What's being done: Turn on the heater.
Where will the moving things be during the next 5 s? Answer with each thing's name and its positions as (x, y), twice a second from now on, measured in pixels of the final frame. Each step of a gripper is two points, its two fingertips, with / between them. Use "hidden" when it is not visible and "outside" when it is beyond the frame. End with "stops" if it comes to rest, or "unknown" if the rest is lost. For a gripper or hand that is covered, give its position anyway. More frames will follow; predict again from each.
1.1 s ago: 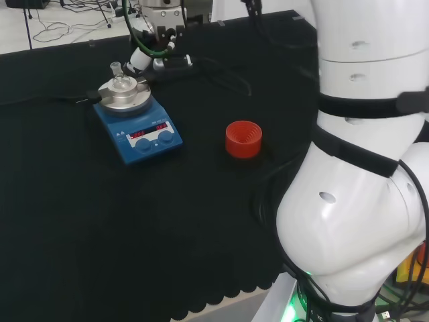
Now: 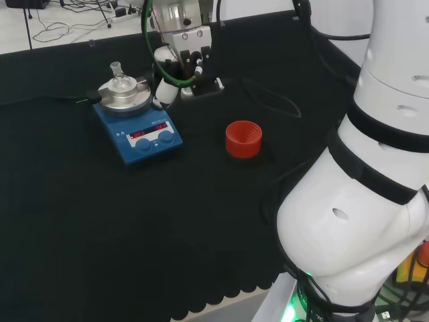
robot gripper: (153, 105)/(162, 109) (155, 117)/(163, 119) (156, 129)/(164, 130) (154, 137)/(162, 138) (152, 146)/(160, 146) (152, 149)/(160, 149) (153, 151)/(161, 151) (155, 150)/(163, 150) (157, 151)/(165, 150) stops

